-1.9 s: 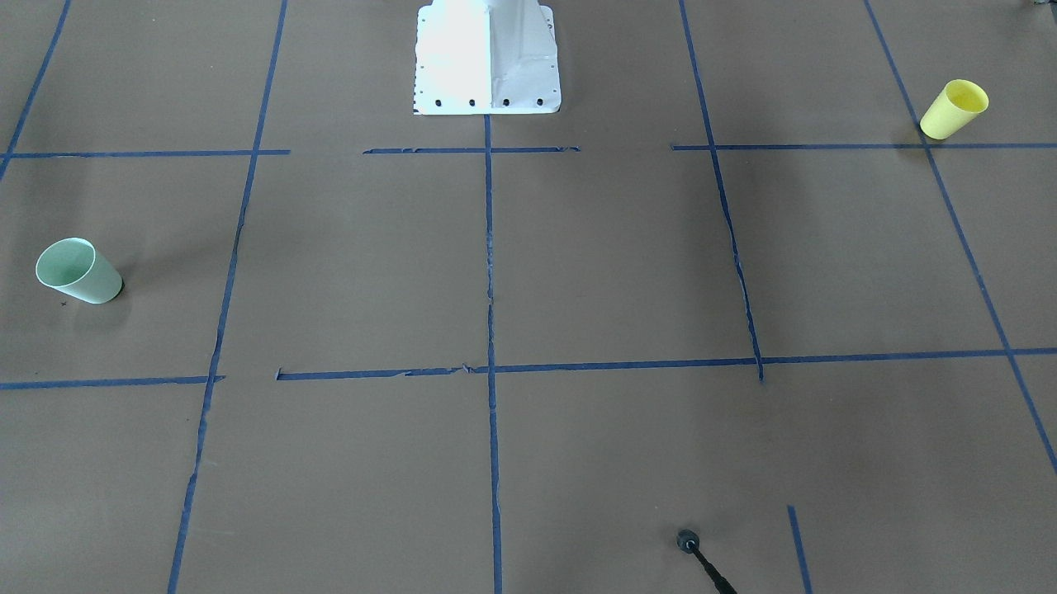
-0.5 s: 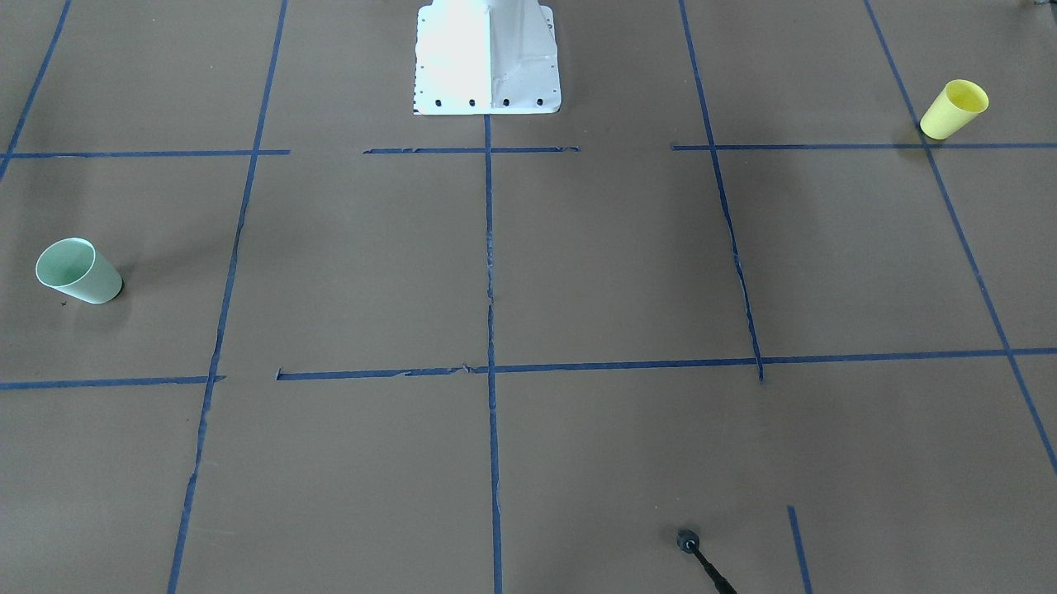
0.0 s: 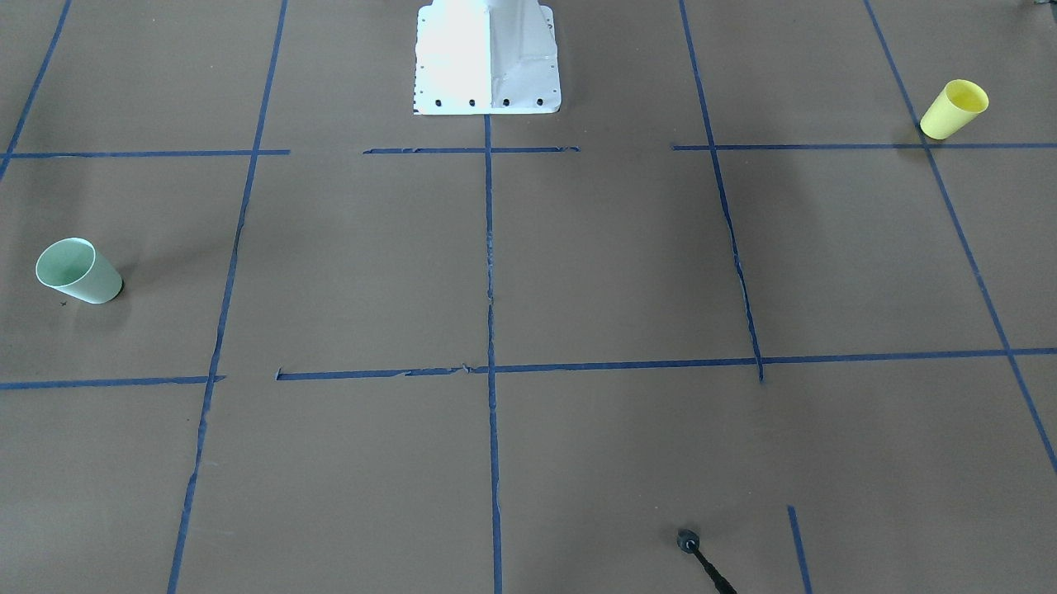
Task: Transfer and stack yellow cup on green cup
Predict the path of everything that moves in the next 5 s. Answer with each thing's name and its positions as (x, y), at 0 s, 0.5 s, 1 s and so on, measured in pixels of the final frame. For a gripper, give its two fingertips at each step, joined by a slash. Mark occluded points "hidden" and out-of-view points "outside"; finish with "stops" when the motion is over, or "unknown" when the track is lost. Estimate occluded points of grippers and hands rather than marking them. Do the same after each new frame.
robot's left gripper: outside outside/(1033, 214) (1050, 170)/(993, 187) (1013, 159)/(968, 189) (1048, 131)/(1022, 170) (1039, 123)/(1022, 165) (1010, 106)/(1006, 149) (988, 76)/(997, 118) (946, 79)/(956, 119) (927, 88)/(940, 125) (931, 92)/(946, 128)

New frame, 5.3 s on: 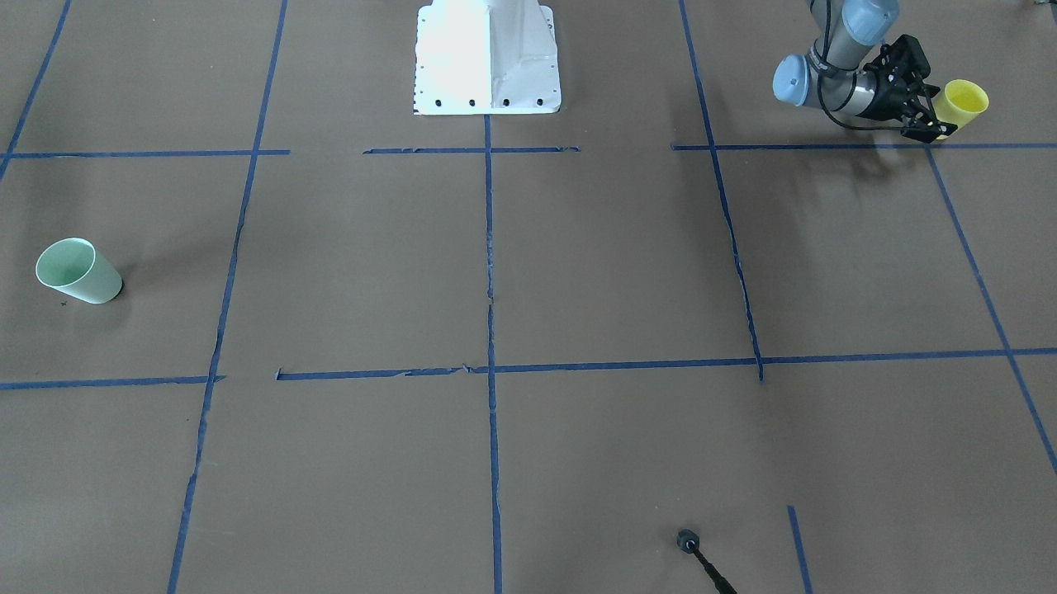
yellow cup: (953, 109) (955, 110) (958, 111) (962, 112) (988, 93) hidden hidden hidden hidden hidden hidden
robot's left gripper: (939, 95)/(954, 130) (947, 102)/(962, 137) (956, 104)/(972, 138) (967, 108)/(979, 133) (991, 90)/(1004, 115) (1031, 94)/(1042, 123) outside outside outside outside outside

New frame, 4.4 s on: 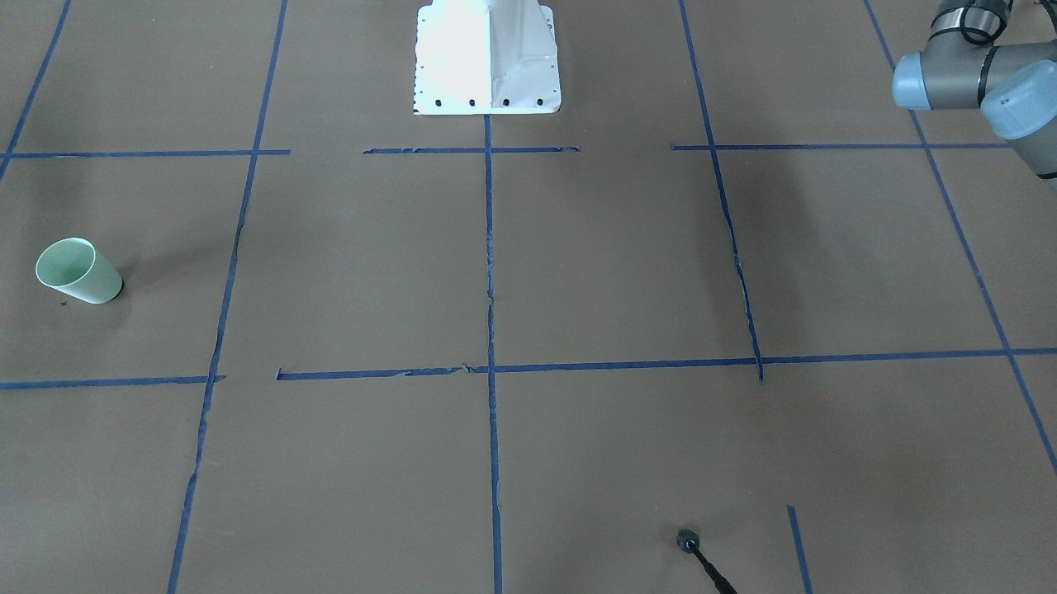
yellow cup: hidden hidden hidden (745, 325) (655, 301) (564, 277) (516, 262) (505, 255) (495, 248) stops
robot's left gripper: outside outside (945, 388)/(898, 405) (743, 351)/(687, 352) (648, 307)/(594, 307) (576, 297)/(523, 300) (536, 284)/(486, 287) (520, 270)/(471, 272) stops
robot's right gripper: outside outside outside outside (97, 272)/(15, 287) (205, 259)/(127, 272) (320, 256)/(240, 267) (439, 242)/(358, 249) (475, 231)/(400, 235) (479, 243)/(408, 250) (486, 242)/(421, 249)

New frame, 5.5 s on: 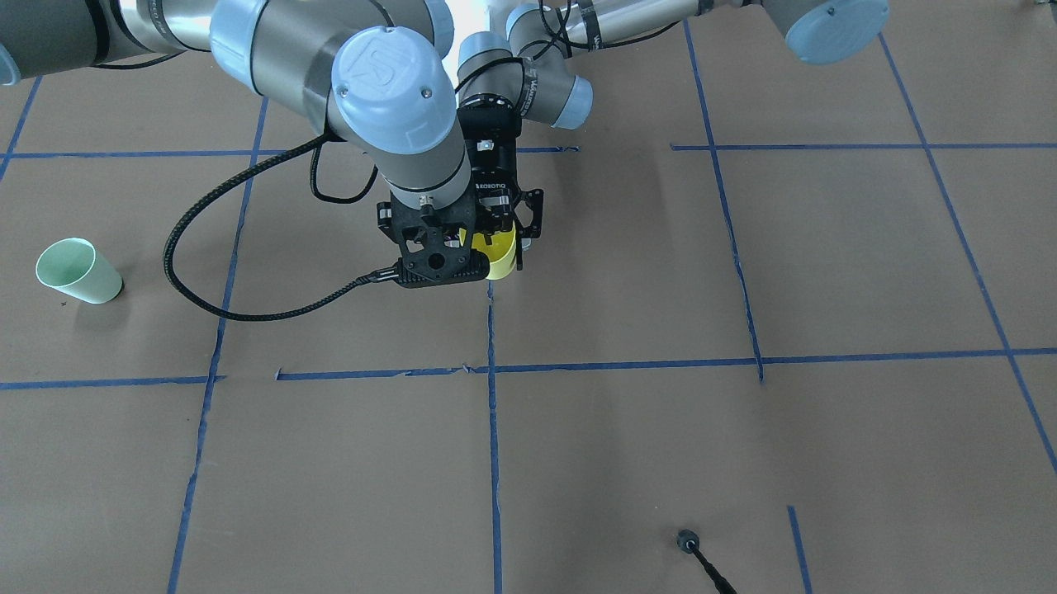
yellow cup: (491, 246) (492, 246) (494, 245) (498, 242) (498, 237) (490, 220) (437, 212) (345, 210) (254, 208) (180, 213) (111, 220)
robot's left gripper: (517, 268)/(468, 270) (518, 268)/(469, 270) (520, 269)/(471, 271) (526, 264)/(465, 267) (533, 263)/(466, 267) (544, 267)/(479, 271) (547, 257)/(480, 260) (588, 256)/(515, 256) (671, 331)/(593, 329) (754, 371)/(682, 371) (780, 353)/(713, 358)
robot's right gripper: (489, 239)/(433, 245) (489, 237)/(445, 243) (472, 236)/(468, 237) (473, 236)/(470, 236) (473, 231)/(470, 232) (462, 211)/(460, 211) (431, 213)/(428, 214) (339, 224)/(336, 224) (221, 202)/(218, 203) (129, 202)/(126, 203) (72, 213)/(69, 213)

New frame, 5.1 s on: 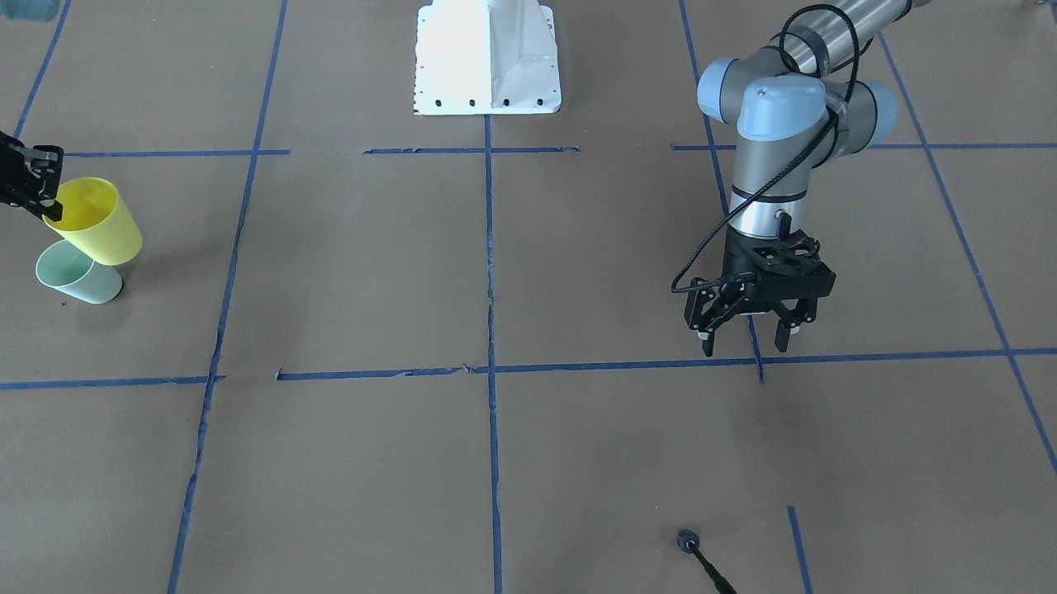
yellow cup: (94, 221) (77, 226) (60, 231) (48, 235) (47, 239) (51, 246) (59, 254) (68, 263) stops
robot's left gripper: (777, 349)/(710, 353) (766, 342)/(700, 345) (762, 338)/(696, 340) (762, 337)/(696, 339) (761, 335)/(695, 338) (759, 334)/(693, 336) (757, 331)/(692, 334) (751, 323)/(686, 323) (800, 289)/(728, 285) (949, 262)/(873, 247) outside/(1016, 209)
robot's right gripper: (61, 215)/(58, 216) (21, 233)/(18, 234) (14, 247)/(11, 248) (14, 229)/(11, 230) (13, 234)/(11, 234) (12, 239)/(10, 239) (16, 239)/(3, 241) (30, 232)/outside outside outside outside

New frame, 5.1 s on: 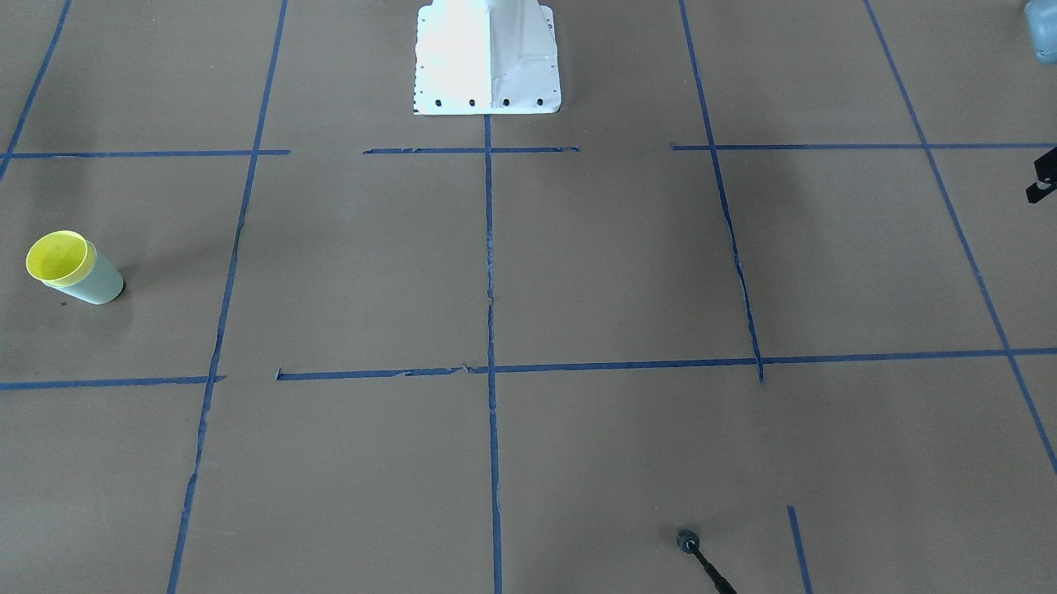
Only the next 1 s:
robot's left gripper: outside/(1030, 198) outside/(1033, 176) outside/(1033, 175)

